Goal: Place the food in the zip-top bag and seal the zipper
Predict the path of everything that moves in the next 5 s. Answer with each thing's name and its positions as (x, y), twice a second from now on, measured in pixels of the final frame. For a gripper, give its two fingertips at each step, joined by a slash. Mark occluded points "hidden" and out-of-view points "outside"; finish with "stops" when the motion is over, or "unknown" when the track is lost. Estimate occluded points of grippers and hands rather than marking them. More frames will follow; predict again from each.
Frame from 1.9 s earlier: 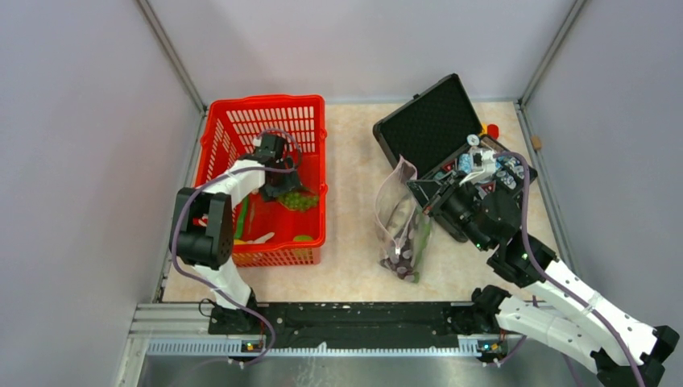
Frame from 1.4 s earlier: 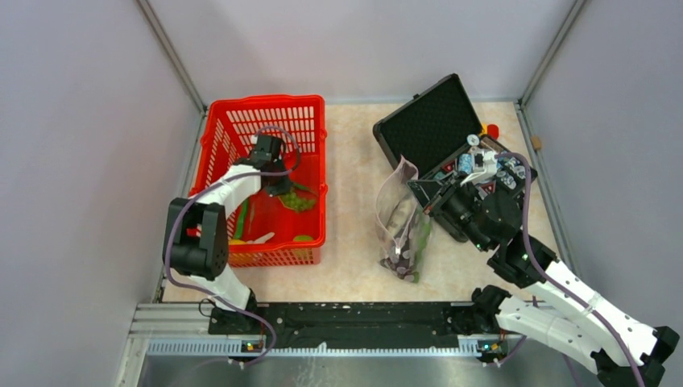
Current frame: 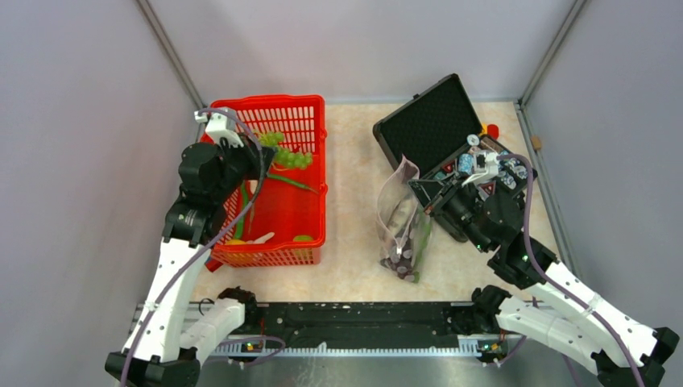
green grape bunch: (286, 153) (335, 166) (359, 178) (367, 189) (374, 199) (382, 209) (388, 218) stops
robot's left gripper: (275, 148)/(275, 148) (319, 154)/(319, 154) (365, 172)/(365, 172) (388, 190)/(388, 190) (381, 188)/(388, 199) (362, 168)/(385, 198) (292, 149)/(328, 159) (249, 168)/(283, 161) (247, 202)/(281, 199) (262, 223)/(293, 225) (259, 192)/(291, 186)

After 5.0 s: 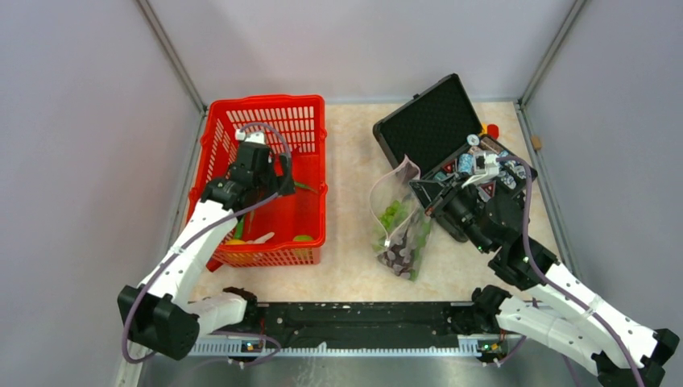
red plastic basket: (261, 180) (261, 179) (264, 170) (273, 157) stops
yellow lemon: (237, 245) hidden hidden (258, 222) (258, 221) (260, 222) (262, 222) (263, 222) (264, 213) (265, 201) (273, 184)
white oyster mushroom: (260, 239) (260, 239) (265, 227) (274, 211) (274, 209) (277, 208) (280, 207) (283, 206) stops
round green vegetable: (303, 242) (303, 241) (302, 238) (314, 205) stops
thin green chili: (291, 182) (289, 180) (290, 172) (295, 158) stops
long green cucumber: (242, 213) (242, 211) hidden (255, 183) (255, 183) hidden hidden hidden hidden hidden hidden
robot's left gripper: (261, 191)/(292, 185) (281, 154)/(311, 151) (292, 115)/(319, 115) (297, 120)/(324, 121) (240, 181)/(271, 174) (232, 204)/(259, 189) (233, 216)/(255, 197) (243, 221)/(264, 207) (254, 223)/(273, 211) (248, 208)/(268, 195) (254, 175)/(275, 164)

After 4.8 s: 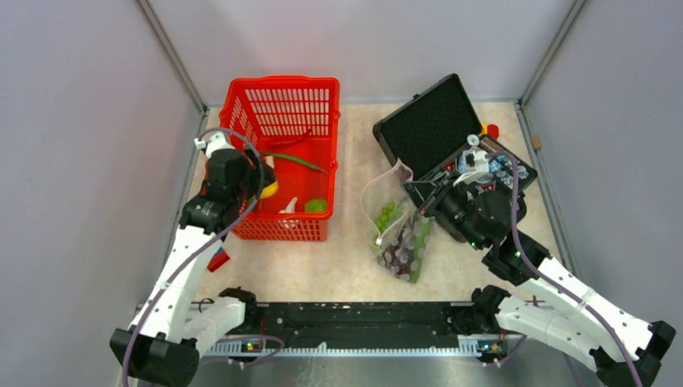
yellow lemon: (267, 187) (286, 179) (339, 181) (370, 188) (385, 199) (382, 220) (375, 229) stops
robot's left gripper: (250, 181)/(271, 168) (278, 167)/(298, 160) (337, 161)/(360, 164) (366, 165)/(388, 172) (382, 173)/(402, 182) (384, 180)/(409, 196) (371, 170)/(397, 189) (293, 154)/(329, 158) (259, 182)/(291, 179) (273, 196)/(299, 195) (285, 206)/(303, 205)

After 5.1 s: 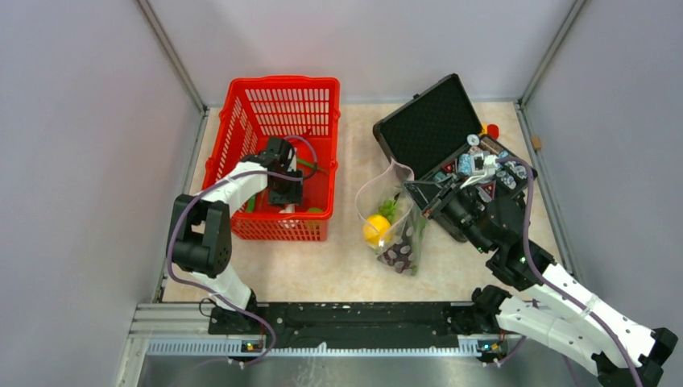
white oyster mushroom: (288, 207) (288, 208) (288, 209) (285, 200) (291, 193) (311, 201) (330, 208) (351, 212) (373, 201) (385, 200) (379, 204)
robot's left gripper: (285, 206)/(301, 206) (284, 209)/(297, 209) (287, 212)/(294, 212) (285, 198)/(289, 198) (288, 176)/(291, 176) (303, 158)/(306, 159) (333, 183)/(333, 186) (349, 214)/(347, 220) (371, 190)/(371, 194) (380, 185)/(387, 196) (360, 173)/(374, 193)

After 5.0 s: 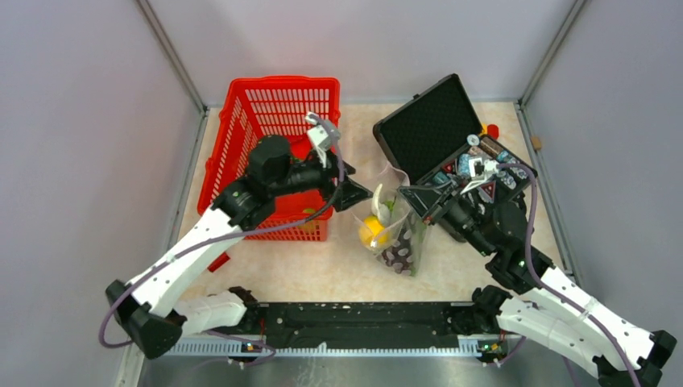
round green vegetable: (308, 219) (308, 219) (308, 219) (308, 220) (306, 221) (301, 215) (296, 198) (292, 181) (294, 169) (309, 166) (359, 183)
robot's left gripper: (357, 171)/(372, 192) (286, 158)/(319, 163) (281, 190)/(311, 190) (289, 208)/(315, 207) (294, 217)/(317, 216) (296, 221)/(313, 220) (288, 205)/(306, 204) (283, 183)/(302, 182) (287, 167)/(304, 169) (310, 161)/(322, 171) (361, 180)/(371, 193)

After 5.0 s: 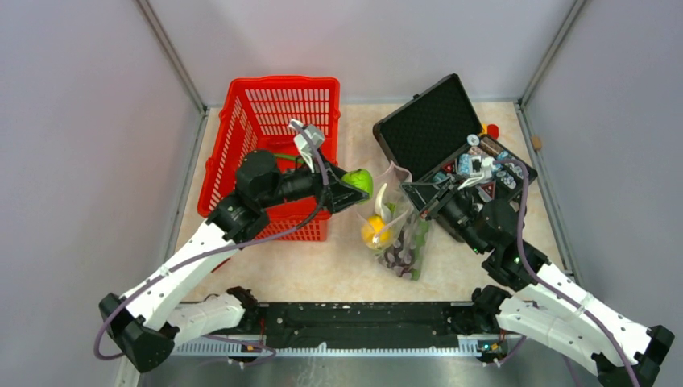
clear zip-top bag: (393, 220) (394, 220) (399, 220) (399, 219) (405, 219) (406, 218) (406, 214) (398, 210) (406, 222) (414, 234) (408, 233)
green grape bunch: (386, 216) (386, 218) hidden hidden hidden hidden hidden (381, 211) (392, 223) (402, 235) (397, 233)
yellow lemon: (377, 232) (377, 233) (378, 234) (383, 235) (389, 236) (390, 237) (392, 239) (386, 242) (405, 247) (422, 251) (415, 249)
white oyster mushroom: (382, 203) hidden hidden hidden (394, 203) (395, 203) (398, 203) (387, 211) hidden hidden hidden
round green vegetable: (357, 183) (392, 189) (394, 198) (389, 220) (397, 221) (398, 221) (402, 221) (403, 220) (408, 218) stops
robot's left gripper: (359, 179)/(368, 193) (387, 186)/(400, 201) (385, 193)/(400, 208) (393, 190)/(411, 211) (359, 168)/(383, 191) (359, 199)/(374, 210) (383, 208)/(383, 208) (376, 175)/(376, 175) (362, 166)/(381, 181) (293, 157)/(327, 167) (249, 170)/(280, 167)
robot's right gripper: (402, 183)/(402, 183) (403, 184)/(403, 184) (407, 184)/(407, 184) (415, 183)/(415, 183) (419, 183)/(419, 183) (420, 183)/(420, 183) (421, 182)/(421, 182) (425, 175)/(425, 175) (430, 178)/(430, 178) (418, 185)/(418, 185) (414, 183)/(414, 183)

